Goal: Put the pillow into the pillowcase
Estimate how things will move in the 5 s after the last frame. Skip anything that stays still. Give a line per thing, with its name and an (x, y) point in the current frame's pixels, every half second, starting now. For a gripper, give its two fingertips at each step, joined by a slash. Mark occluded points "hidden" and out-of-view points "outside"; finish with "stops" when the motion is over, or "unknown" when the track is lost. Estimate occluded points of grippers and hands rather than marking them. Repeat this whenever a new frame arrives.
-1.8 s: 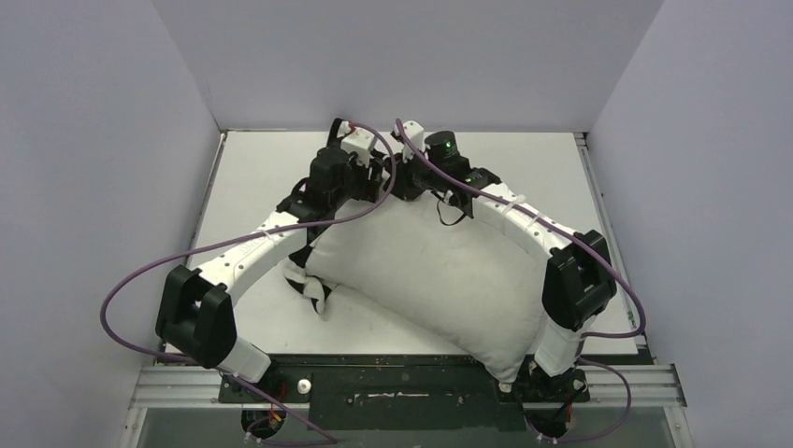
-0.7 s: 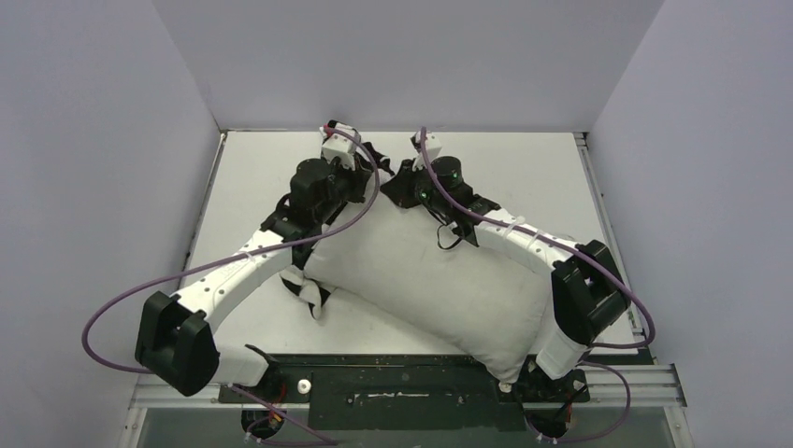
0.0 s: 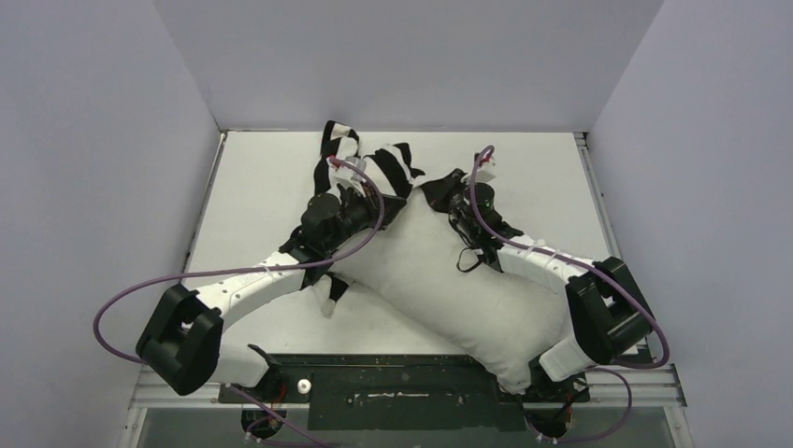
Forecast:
white pillow: (461, 275) (467, 267) (471, 262) (471, 262) (471, 262) (476, 256) (487, 248) (493, 245) (493, 249) (487, 253) (486, 251)
black-and-white striped pillowcase: (356, 198) (360, 191) (363, 186) (363, 185) (364, 183) (370, 175) (375, 166) (375, 168) (373, 179) (367, 182) (362, 191)
robot's left gripper: (403, 199)/(406, 200) (340, 179)/(361, 179) (321, 240)/(343, 233) (328, 257)/(344, 250) (328, 260)/(344, 251) (342, 254)/(344, 253) (382, 206)/(383, 206) (403, 235)/(405, 235) (410, 259)/(412, 259) (400, 273)/(413, 276) (349, 201)/(380, 206)
robot's right gripper: (425, 183)/(427, 184) (457, 174)/(479, 183) (405, 199)/(439, 180) (368, 260)/(387, 224) (372, 244)/(387, 217) (383, 224)/(385, 222) (407, 177)/(410, 176) (411, 170)/(414, 171) (406, 185)/(409, 186) (398, 201)/(423, 196) (437, 157)/(470, 149)

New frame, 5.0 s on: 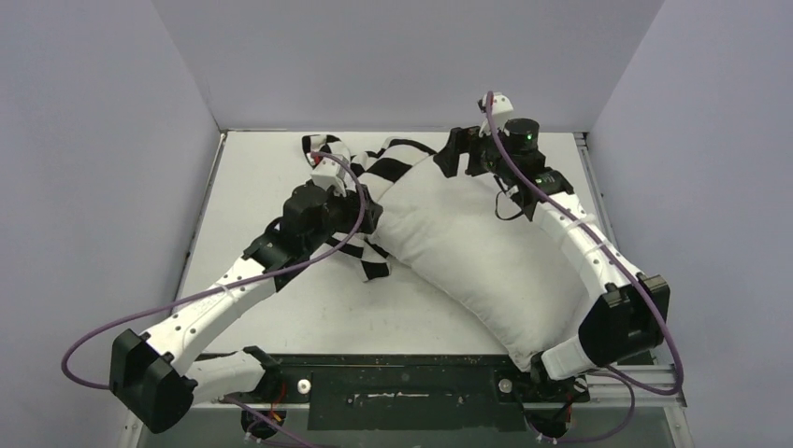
white pillow: (486, 251) (484, 253) (481, 260) (478, 271) (478, 276) (477, 275) (477, 275) (482, 270) (487, 264) (493, 259) (493, 258)
black-and-white striped pillowcase: (362, 191) (358, 193) (354, 197) (352, 202) (353, 205) (352, 203) (352, 203) (361, 196) (370, 189) (380, 181) (381, 182)
robot's left gripper: (350, 202)/(381, 207) (366, 181)/(393, 187) (381, 179)/(405, 188) (409, 182)/(411, 183) (454, 197)/(456, 199) (393, 185)/(411, 192) (387, 183)/(409, 192) (415, 181)/(417, 182) (449, 205)/(451, 207) (424, 182)/(438, 189) (347, 208)/(375, 212)
robot's right gripper: (435, 158)/(468, 149) (438, 185)/(457, 180) (438, 193)/(440, 193) (428, 197)/(430, 197) (428, 196)/(430, 196) (429, 196)/(431, 196) (427, 197)/(430, 197) (426, 195)/(428, 195) (451, 190)/(454, 191) (477, 174)/(491, 182) (439, 181)/(471, 176)

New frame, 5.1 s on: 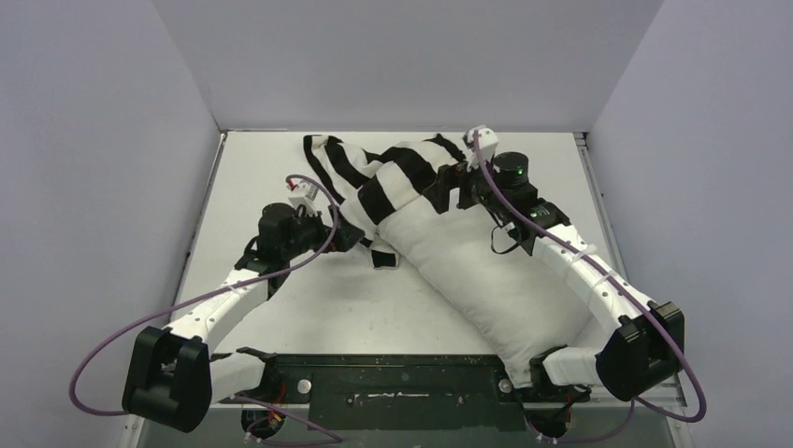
white pillow: (493, 257) (493, 257) (493, 257) (498, 251) (506, 247) (510, 244) (510, 235) (492, 229) (473, 223) (459, 215) (455, 202)
black-and-white striped pillowcase: (382, 182) (382, 182) (382, 180) (382, 175) (385, 170) (389, 162) (388, 160) (370, 180) (352, 199) (340, 208) (341, 191)
robot's left gripper: (337, 229)/(364, 231) (327, 238)/(352, 236) (317, 244)/(343, 237) (325, 241)/(345, 234) (367, 225)/(392, 224) (402, 202)/(405, 203) (426, 194)/(428, 194) (427, 201)/(429, 202) (416, 160)/(418, 160) (392, 139)/(393, 139) (390, 88)/(408, 89)
robot's right gripper: (425, 191)/(458, 178) (391, 247)/(416, 214) (397, 253)/(413, 221) (412, 220)/(414, 218) (424, 196)/(428, 195) (430, 187)/(433, 187) (445, 162)/(448, 163) (438, 165)/(441, 166) (404, 141)/(406, 142) (425, 119)/(455, 128) (503, 115)/(546, 125)

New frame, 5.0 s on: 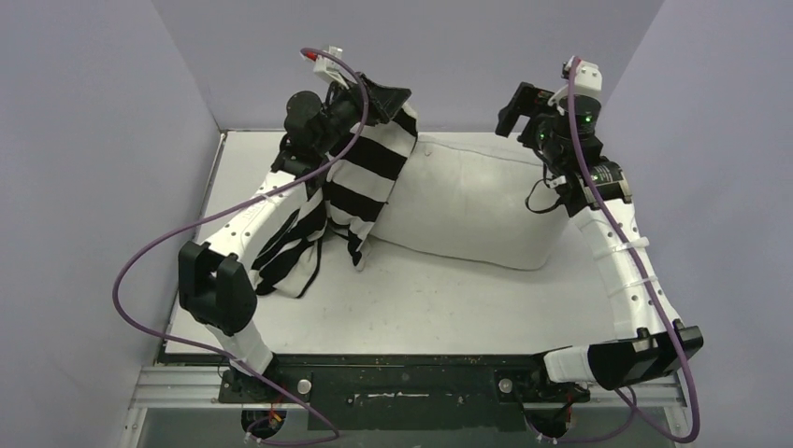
white pillow: (455, 203) (468, 191) (468, 161) (471, 160) (470, 160) (465, 164) (448, 175) (446, 180) (438, 182) (438, 192) (439, 194)
black-and-white striped pillowcase: (341, 192) (349, 180) (347, 165) (347, 165) (347, 165) (344, 167) (333, 180) (329, 193) (325, 186) stops
robot's left gripper: (391, 89)/(408, 90) (371, 134)/(399, 142) (366, 181)/(393, 186) (380, 164)/(408, 171) (396, 152)/(399, 153) (427, 153)/(429, 154) (435, 176)/(437, 177) (393, 160)/(409, 161) (338, 197)/(362, 198) (321, 216)/(352, 220) (304, 224)/(340, 229)
robot's right gripper: (501, 113)/(543, 123) (552, 157)/(590, 171) (553, 190)/(584, 208) (563, 189)/(591, 209) (559, 187)/(583, 208) (512, 190)/(530, 202) (481, 198)/(497, 209) (489, 195)/(521, 206) (470, 186)/(510, 189) (432, 179)/(475, 167) (404, 249)/(418, 214)

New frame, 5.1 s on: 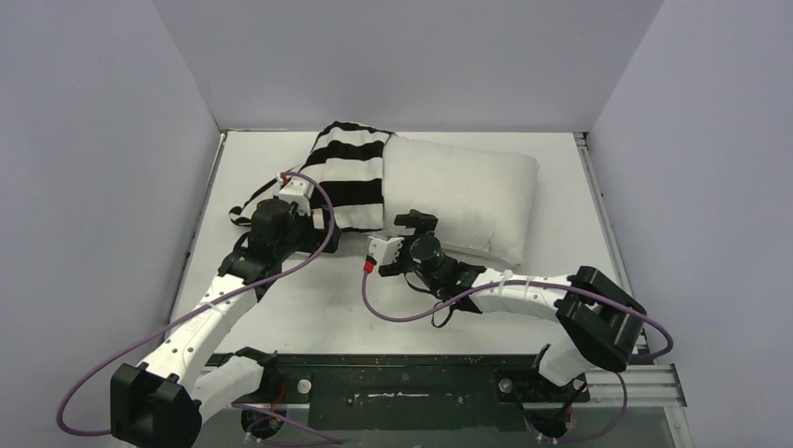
white pillow: (439, 194) (438, 193) (434, 201) (428, 223) (424, 234) (424, 233) (425, 230) (427, 226) (430, 223) (438, 225) (447, 228)
black-and-white striped pillowcase: (327, 183) (326, 181) (323, 179) (319, 180) (318, 180) (319, 177) (319, 175) (318, 174) (321, 175) (330, 176) (341, 175)
robot's left gripper: (304, 226)/(340, 231) (306, 228)/(340, 233) (312, 211)/(334, 212) (306, 170)/(323, 169) (325, 171)/(339, 171) (341, 160)/(344, 161) (345, 162)/(347, 162) (344, 169)/(346, 169) (363, 168)/(365, 168) (400, 161)/(401, 161) (406, 180)/(411, 180)
robot's right gripper: (400, 244)/(411, 209) (404, 214)/(405, 211) (396, 187)/(399, 183) (405, 197)/(409, 195) (411, 193)/(415, 191) (407, 169)/(436, 152) (358, 202)/(386, 171) (376, 170)/(380, 168) (373, 166)/(377, 165) (385, 146)/(388, 146) (407, 154)/(410, 155)

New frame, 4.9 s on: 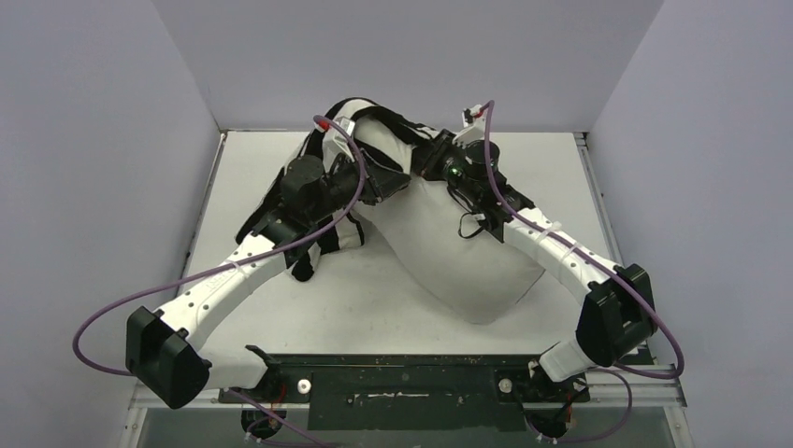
white pillow: (444, 226) (463, 233) (483, 240) (483, 240) (483, 244) (489, 251) (482, 255) (479, 249) stops
black-and-white striped pillowcase: (337, 177) (362, 166) (386, 155) (383, 158) (388, 163) (359, 171) (324, 196) (333, 200) (338, 202) (335, 198) (332, 198)
robot's left gripper: (410, 177)/(411, 177) (345, 184)/(372, 191) (352, 239)/(381, 240) (368, 221)/(384, 220) (334, 202)/(336, 202) (215, 136)/(218, 135) (246, 114)/(248, 114) (269, 105)/(295, 103) (329, 200)/(349, 203) (352, 225)/(370, 227) (350, 228)/(370, 230)
robot's right gripper: (404, 151)/(408, 153) (444, 158)/(447, 158) (448, 161)/(451, 161) (448, 161)/(451, 161) (453, 166)/(455, 165) (459, 195)/(461, 193) (436, 185)/(444, 184) (442, 172)/(472, 166) (399, 246)/(421, 214) (388, 249)/(403, 212) (387, 228)/(388, 225)

